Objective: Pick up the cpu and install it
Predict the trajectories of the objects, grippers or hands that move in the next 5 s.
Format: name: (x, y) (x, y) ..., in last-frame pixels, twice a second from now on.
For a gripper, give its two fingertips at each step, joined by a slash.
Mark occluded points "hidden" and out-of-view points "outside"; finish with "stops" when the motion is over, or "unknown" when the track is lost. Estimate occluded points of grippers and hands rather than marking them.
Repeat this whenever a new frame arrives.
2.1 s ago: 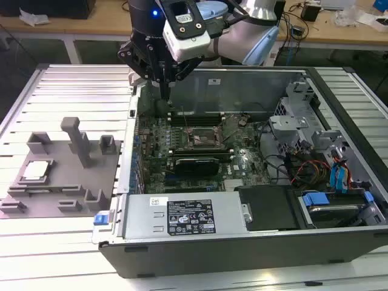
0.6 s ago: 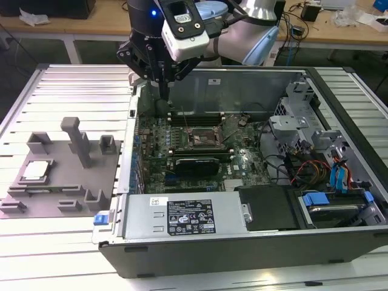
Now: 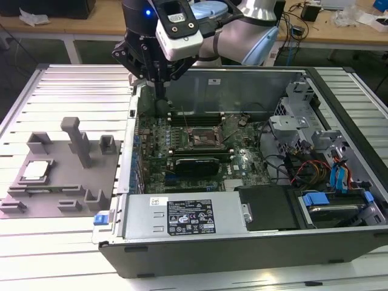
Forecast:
gripper: (162, 98)/(162, 98) (159, 98)/(158, 98) (157, 97)/(156, 97) (153, 97)/(153, 97) (149, 97)/(148, 97) (143, 97)/(143, 97) (138, 96)/(137, 96) (133, 96)/(133, 96) (129, 96)/(128, 96) (122, 95)/(121, 95) (116, 95)/(116, 95)

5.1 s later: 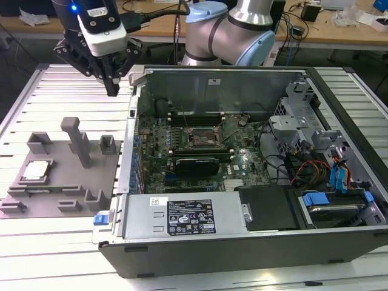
gripper: (115, 95)/(115, 95) (108, 94)/(108, 94) (103, 94)/(102, 94) (98, 94)/(98, 94) (94, 93)/(93, 93) (88, 93)/(87, 93) (79, 93)/(79, 93) (71, 92)/(71, 92) (65, 92)/(65, 92) (59, 91)/(59, 91) (55, 91)/(55, 91)

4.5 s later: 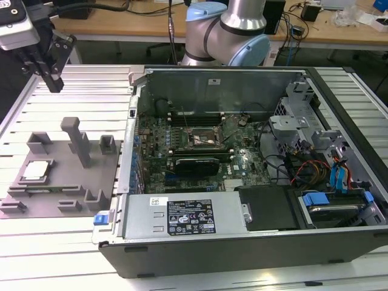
gripper: (59, 91)/(59, 91) (55, 91)/(55, 91) (52, 90)/(51, 90) (46, 90)/(46, 90) (38, 90)/(38, 90) (31, 90)/(31, 90) (25, 90)/(25, 90) (20, 91)/(19, 91) (13, 91)/(13, 91) (9, 91)/(8, 91) (4, 91)/(4, 91)

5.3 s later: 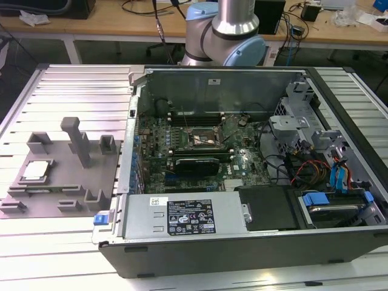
gripper: (2, 92)/(2, 92) (1, 95)/(1, 95) (3, 98)/(2, 98) (4, 102)/(4, 102) (7, 107)/(6, 107) (10, 115)/(9, 115) (15, 124)/(14, 124) (18, 131)/(18, 131) (20, 136)/(20, 136) stops

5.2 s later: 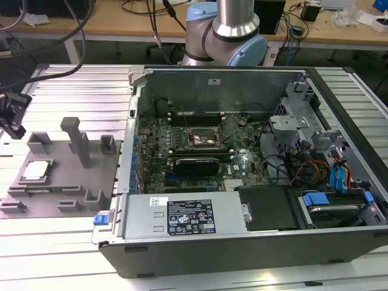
gripper: (21, 137)/(21, 137) (21, 138)/(21, 138) (22, 140)/(22, 140) (23, 142)/(23, 142) (25, 145)/(25, 145) (27, 149)/(26, 149) (28, 152)/(27, 152) (29, 154)/(29, 154) (30, 158)/(30, 158) (32, 162)/(31, 162) (34, 165)/(33, 165)

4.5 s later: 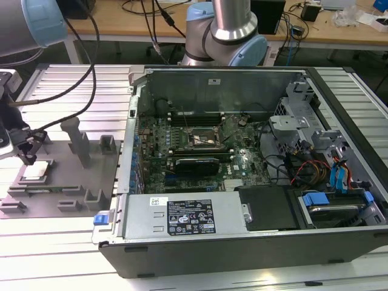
gripper: (32, 162)/(31, 162) (34, 165)/(33, 165) (33, 167)/(33, 167) (33, 167)/(33, 167) (38, 167)/(28, 167) (43, 166)/(22, 167) (45, 166)/(21, 167) (46, 168)/(22, 168) stops

